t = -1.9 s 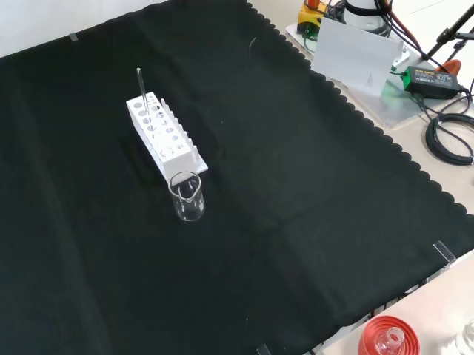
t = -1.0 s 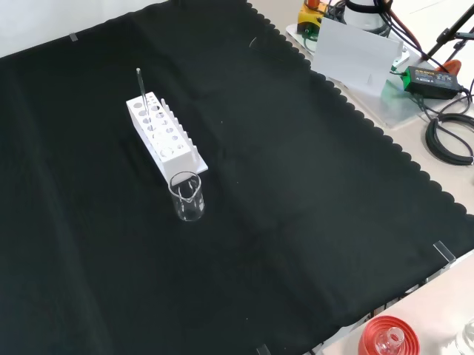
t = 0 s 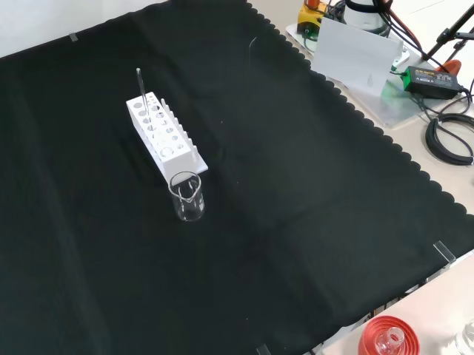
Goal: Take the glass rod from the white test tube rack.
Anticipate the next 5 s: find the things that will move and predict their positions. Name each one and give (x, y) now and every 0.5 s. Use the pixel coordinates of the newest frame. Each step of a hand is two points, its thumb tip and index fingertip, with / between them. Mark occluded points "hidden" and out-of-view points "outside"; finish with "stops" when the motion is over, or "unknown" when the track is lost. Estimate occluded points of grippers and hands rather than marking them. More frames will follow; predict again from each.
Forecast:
white and black robot hand: outside outside outside outside outside (173, 14)/(113, 7) (173, 28)/(114, 24) (173, 39)/(115, 36) (173, 49)/(116, 49) (171, 56)/(116, 58) (168, 61)/(115, 64)

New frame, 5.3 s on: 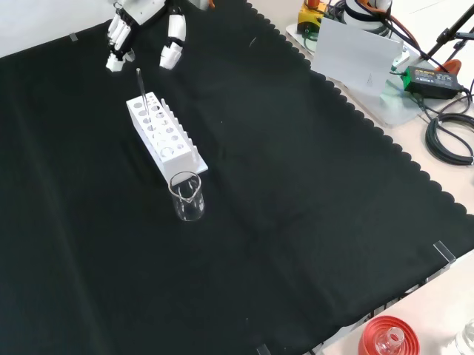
glass rod: (146, 108) (146, 108) (146, 108) (146, 108) (146, 108) (146, 108) (146, 108) (144, 106) (144, 92) (145, 76) (149, 57)
white and black robot hand: (166, 66)/(113, 69) (166, 78)/(116, 85) (159, 79)/(118, 86) (153, 79)/(120, 88) (146, 80)/(123, 89) (147, 81)/(128, 89) (148, 83)/(129, 90) (144, 81)/(134, 85) (148, 73)/(138, 74) (151, 57)/(140, 56) (156, 31)/(145, 28)

